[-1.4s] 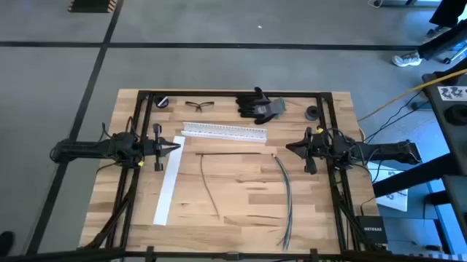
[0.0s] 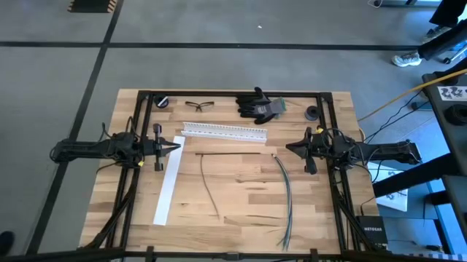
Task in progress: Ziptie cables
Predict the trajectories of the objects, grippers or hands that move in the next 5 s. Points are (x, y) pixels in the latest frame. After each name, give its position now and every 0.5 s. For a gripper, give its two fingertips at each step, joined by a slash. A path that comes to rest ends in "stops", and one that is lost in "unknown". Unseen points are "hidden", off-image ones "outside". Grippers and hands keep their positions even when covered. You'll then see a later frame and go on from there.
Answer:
black zip tie: (207, 187) (207, 187) (207, 187) (207, 187) (207, 187) (207, 187) (207, 187) (207, 187) (207, 187) (215, 181) (228, 175)
robot's right gripper: (286, 148)/(286, 148) (286, 148)/(286, 148) (286, 148)/(286, 148) (286, 147)/(286, 147) (289, 141)/(289, 141) (270, 142)/(270, 141) (230, 150)/(230, 150) (207, 164)/(209, 156) (200, 172)/(203, 164) (203, 172)/(205, 168) (208, 173)/(208, 173)

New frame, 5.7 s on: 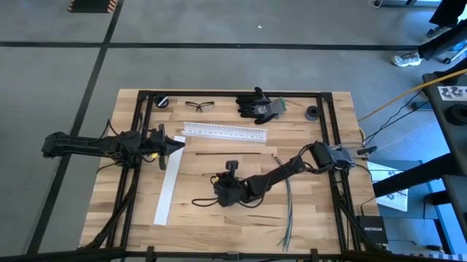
grey cable bundle: (289, 200) (289, 200) (289, 200) (289, 200) (289, 200) (289, 200) (289, 201) (284, 206) (264, 207) (249, 191) (246, 186)
robot's left gripper: (186, 145)/(186, 145) (186, 145)/(186, 145) (191, 153)/(191, 153) (201, 169)/(201, 169) (206, 178)/(206, 178) (207, 178)/(207, 178) (207, 179)/(207, 179) (205, 177)/(205, 177) stops
robot's right gripper: (218, 176)/(218, 176) (215, 184)/(216, 179) (226, 181)/(226, 176) (242, 180)/(243, 174) (278, 168)/(281, 164) (278, 171)/(284, 166) (280, 168)/(280, 168) (262, 179)/(262, 179) (237, 175)/(237, 175) (225, 158)/(225, 158) (227, 151)/(228, 150)

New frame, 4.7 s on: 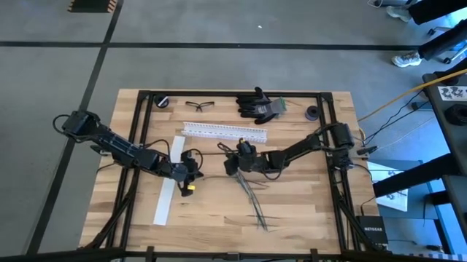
robot's left gripper: (203, 176)/(203, 176) (204, 176)/(204, 176) (204, 175)/(204, 177) (207, 157)/(206, 165) (212, 160)/(209, 166) (211, 164)/(211, 165) (213, 171)/(213, 172) (214, 176)/(214, 176) (215, 176)/(215, 176) (215, 175)/(215, 175) (212, 177)/(213, 181)
robot's right gripper: (227, 155)/(227, 155) (226, 152)/(230, 149) (230, 162)/(232, 154) (238, 169)/(240, 160) (238, 167)/(241, 158) (238, 166)/(241, 157) (239, 167)/(241, 158) (238, 173)/(238, 164) (231, 176)/(231, 168) (229, 175)/(229, 175) (229, 183)/(229, 183)

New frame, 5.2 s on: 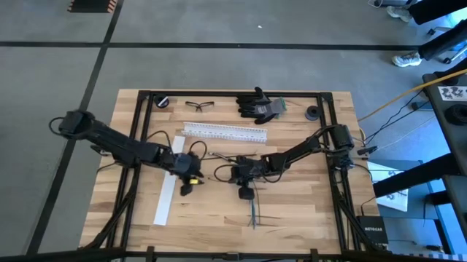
robot's left gripper: (202, 178)/(202, 184) (207, 186)/(208, 189) (213, 178)/(215, 181) (213, 173)/(215, 175) (216, 177)/(217, 178) (213, 175)/(215, 178) (214, 173)/(217, 176) (217, 172)/(218, 174) stops
robot's right gripper: (229, 184)/(229, 184) (226, 182)/(226, 182) (224, 182)/(224, 182) (224, 181)/(224, 181) (224, 181)/(224, 181) (224, 180)/(224, 180) (224, 181)/(224, 181) (224, 181)/(224, 181) (224, 180)/(224, 180) (225, 171)/(225, 166) (260, 171)/(259, 166)

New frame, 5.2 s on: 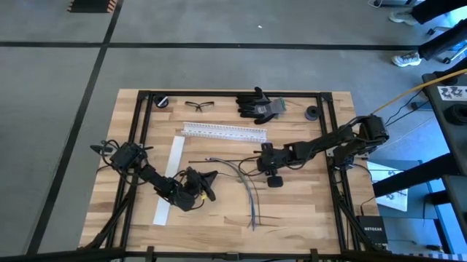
black zip tie: (236, 178) (237, 174) (240, 179) (245, 185) (247, 188) (250, 191) (253, 193) stops
grey cable bundle: (246, 185) (249, 184) (253, 188) (256, 191) stops
robot's left gripper: (218, 172)/(218, 172) (219, 174)/(219, 174) (219, 174)/(219, 174) (227, 174)/(227, 174) (226, 174)/(226, 174) (229, 177)/(229, 177) (233, 177)/(233, 177) stops
robot's right gripper: (259, 171)/(258, 167) (264, 176)/(264, 176) (278, 190)/(278, 190) (275, 188)/(275, 187) (276, 189)/(276, 183) (281, 202)/(279, 196) (280, 208)/(276, 203) (283, 212)/(279, 208) (279, 213)/(275, 208) (278, 213)/(274, 208) (273, 207)/(270, 203)

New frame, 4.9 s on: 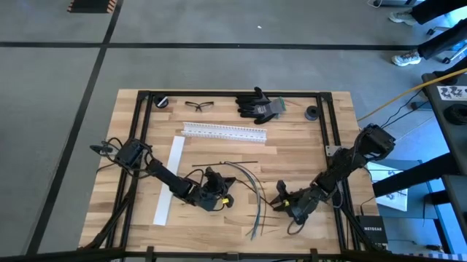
robot's left gripper: (236, 179)/(236, 179) (237, 180)/(237, 180) (238, 179)/(238, 179) (238, 179)/(238, 179) (238, 179)/(238, 179) (238, 179)/(238, 179) (246, 182)/(246, 182) (254, 180)/(254, 180) stops
robot's right gripper: (273, 207)/(271, 203) (269, 203)/(268, 201) (271, 208)/(269, 205) (265, 215)/(262, 212) (264, 205)/(262, 202) (265, 203)/(264, 202) (260, 207)/(260, 206) (259, 212)/(259, 212) (254, 208)/(254, 208) (253, 205)/(253, 205) (252, 204)/(252, 204)

